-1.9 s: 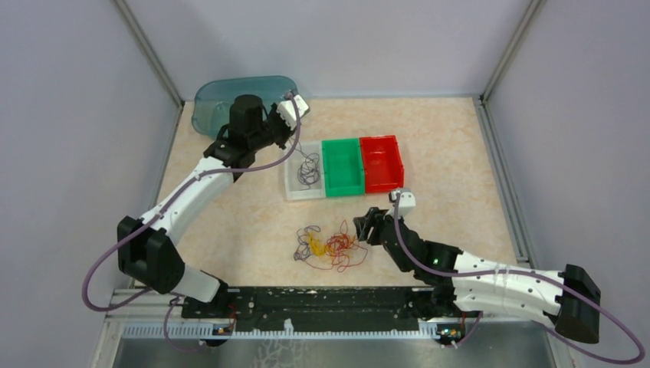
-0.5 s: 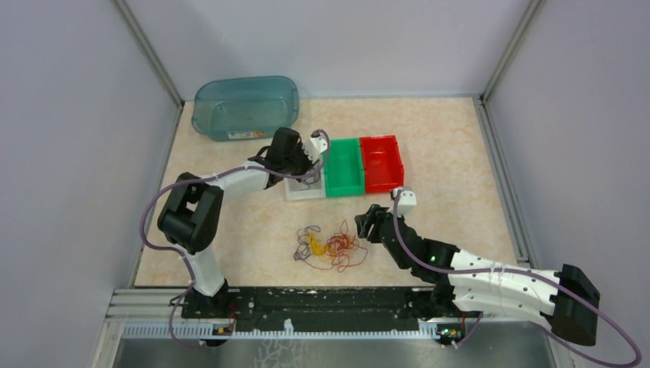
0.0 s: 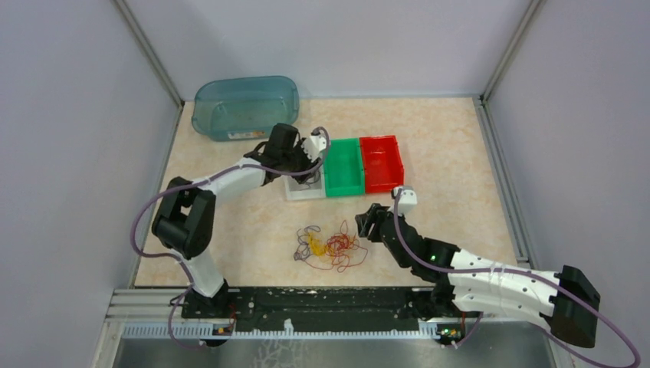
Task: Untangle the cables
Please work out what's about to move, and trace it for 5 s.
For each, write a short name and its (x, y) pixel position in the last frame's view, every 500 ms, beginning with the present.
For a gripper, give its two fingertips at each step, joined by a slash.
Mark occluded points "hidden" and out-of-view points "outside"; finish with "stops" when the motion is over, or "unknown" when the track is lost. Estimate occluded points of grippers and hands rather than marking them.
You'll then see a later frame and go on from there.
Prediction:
purple cable: (305, 245) (305, 245) (305, 245) (305, 245) (305, 245) (305, 245) (305, 245) (306, 234) (307, 202) (300, 174) (283, 151)
red cable: (340, 250) (340, 250) (340, 250) (340, 250) (340, 250) (340, 250) (340, 250) (340, 250) (342, 248) (346, 241) (349, 239)
yellow cable: (318, 246) (318, 246) (318, 246) (318, 246) (318, 246) (318, 246) (318, 246) (318, 244) (323, 237) (336, 227) (349, 224)
robot's left gripper: (307, 164)/(314, 175) (307, 151)/(319, 174) (291, 211)/(294, 232) (294, 219)/(301, 229) (298, 228)/(303, 236) (296, 222)/(304, 234) (299, 225)/(303, 230) (302, 219)/(302, 219) (300, 174)/(300, 174) (281, 122)/(281, 122) (228, 46)/(228, 46)
robot's right gripper: (357, 215)/(372, 216) (358, 214)/(373, 214) (343, 217)/(363, 215) (332, 227)/(350, 224) (337, 232)/(352, 230) (337, 231)/(351, 229) (340, 231)/(353, 230) (341, 230)/(352, 229) (355, 241)/(357, 241) (362, 242)/(363, 242) (365, 244)/(367, 244)

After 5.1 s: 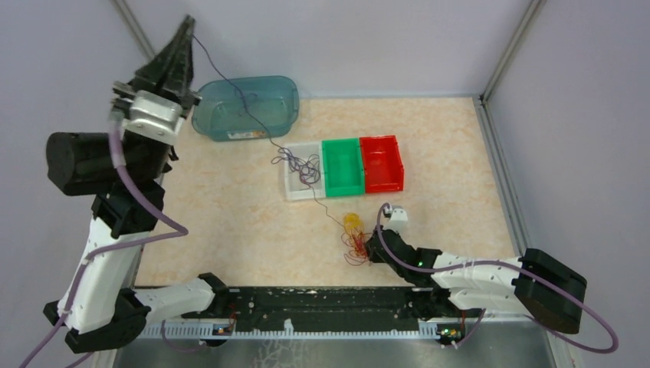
purple cable: (277, 145) (172, 110) (208, 125) (264, 131) (244, 145) (250, 137) (247, 135) (252, 131) (236, 149) (268, 157) (296, 160)
red cable: (349, 239) (326, 227) (322, 235) (335, 243) (333, 245) (336, 243) (336, 242) (342, 248) (346, 252) stops
yellow cable: (352, 224) (344, 230) (341, 231) (338, 234) (337, 234) (337, 234) (337, 234) (340, 240) (340, 238) stops
robot's left gripper: (189, 16)/(189, 16) outside outside (210, 17)/(210, 17) (197, 20)/(197, 20) (191, 21)/(191, 21) (188, 20)/(188, 20) (166, 5)/(166, 5) outside (246, 45)/(246, 45) (292, 70)/(292, 70)
robot's right gripper: (366, 244)/(367, 244) (366, 243)/(367, 243) (365, 241)/(370, 242) (323, 202)/(345, 193) (286, 206)/(300, 189) (281, 204)/(284, 200) (280, 202)/(280, 201) (308, 212)/(308, 212) (341, 233)/(342, 233) (345, 227)/(345, 227) (352, 223)/(353, 223)

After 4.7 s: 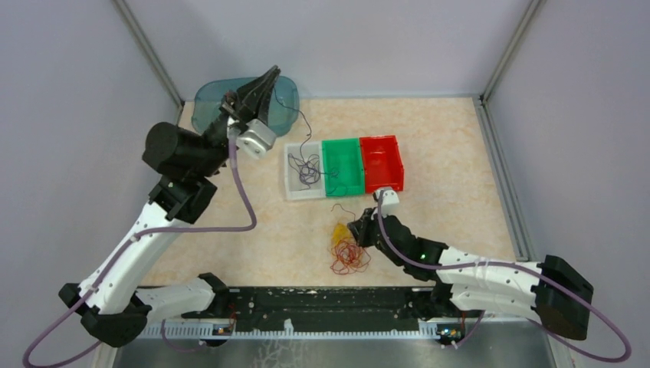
purple cable: (309, 152) (285, 168) (297, 163) (305, 160) (307, 163) (307, 169) (309, 176) stops
robot's left gripper: (278, 67)/(278, 67) (292, 64)/(292, 64) (284, 54)/(284, 54) (280, 34)/(280, 34) (290, 71)/(290, 71) (299, 117)/(299, 117) (300, 137)/(300, 137) (306, 160)/(306, 160) (308, 143)/(314, 160) (301, 145)/(305, 171) (308, 200)/(299, 221)
robot's right gripper: (349, 224)/(349, 224) (353, 223)/(354, 223) (356, 222)/(356, 222) (358, 222)/(358, 222) (359, 222)/(360, 222) stops

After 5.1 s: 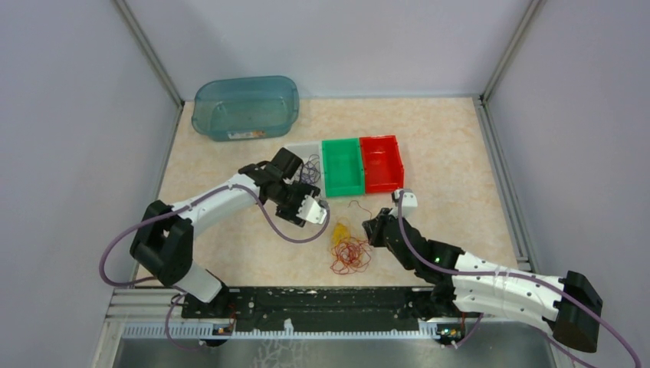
robot's left gripper: (308, 198)/(299, 217) (306, 196)/(299, 207) (308, 191)/(303, 199) (304, 204)/(299, 211) (306, 207)/(301, 212) (309, 207)/(304, 212) (310, 206)/(306, 212) (306, 213)/(306, 213) (312, 174)/(312, 174) (305, 169)/(305, 169) (311, 168)/(311, 169)

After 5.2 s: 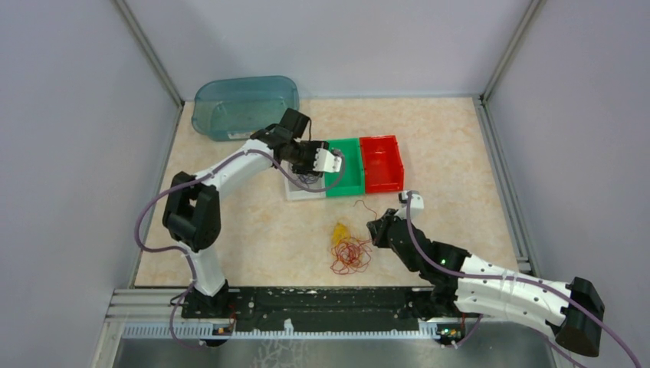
red cable: (352, 248) (352, 248) (352, 248) (352, 248) (352, 248) (351, 247) (348, 247) (346, 245) (337, 235) (317, 230) (316, 209)
red cable: (350, 255) (350, 255) (350, 255) (350, 255) (350, 255) (350, 255) (350, 255) (349, 253) (339, 249) (312, 249) (314, 232)
yellow cable: (340, 234) (340, 234) (340, 234) (340, 234) (340, 234) (340, 234) (340, 234) (340, 232) (338, 229) (321, 232) (319, 225)
robot's left gripper: (317, 155)/(314, 171) (309, 143)/(305, 163) (292, 149)/(292, 155) (301, 170)/(301, 170) (308, 147)/(304, 174) (320, 171)/(319, 201) (333, 204)/(332, 220) (332, 207)/(332, 207) (327, 196)/(327, 196) (327, 189)/(327, 189) (323, 169)/(323, 169)
robot's right gripper: (369, 222)/(369, 222) (369, 223)/(369, 223) (369, 223)/(369, 223) (368, 223)/(369, 223) (368, 223)/(368, 223) (354, 209)/(355, 209) (330, 185)/(330, 185) (322, 179)/(323, 179) (335, 206)/(349, 202) (311, 216)/(322, 209) (305, 211)/(309, 209)

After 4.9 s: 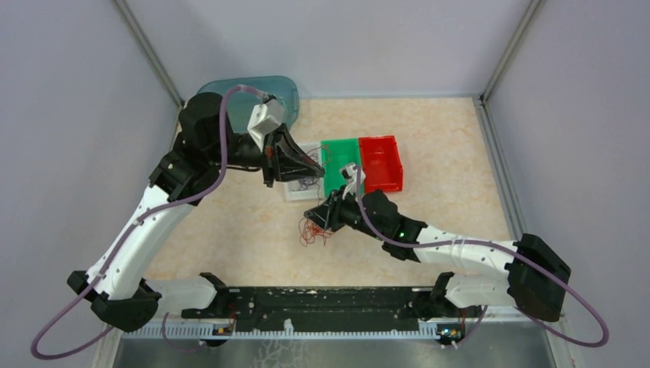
red cable: (316, 209) (313, 202) (294, 155) (243, 115) (263, 108) (299, 155) (303, 174) (305, 178) (305, 180) (315, 191) (354, 195)
red cable: (314, 231) (319, 241) (310, 233) (311, 231) (319, 224) (325, 226) (327, 225) stops
yellow cable: (319, 224) (321, 232) (323, 243) (326, 247) (331, 242) (333, 240) stops
robot's left gripper: (324, 172)/(324, 172) (318, 141)/(318, 141) (291, 81)/(291, 81) outside (242, 43)/(242, 43) (287, 99)/(287, 99) (297, 123)/(297, 123) (292, 127)/(292, 127) (293, 128)/(293, 128) (304, 158)/(304, 158) (327, 159)/(330, 186)
robot's right gripper: (305, 212)/(310, 209) (308, 217)/(312, 215) (309, 231)/(319, 228) (316, 239)/(330, 234) (315, 224)/(337, 216) (321, 202)/(344, 188) (301, 204)/(315, 187) (307, 186)/(323, 175) (304, 187)/(312, 181) (324, 162)/(325, 162) (333, 152)/(333, 152)

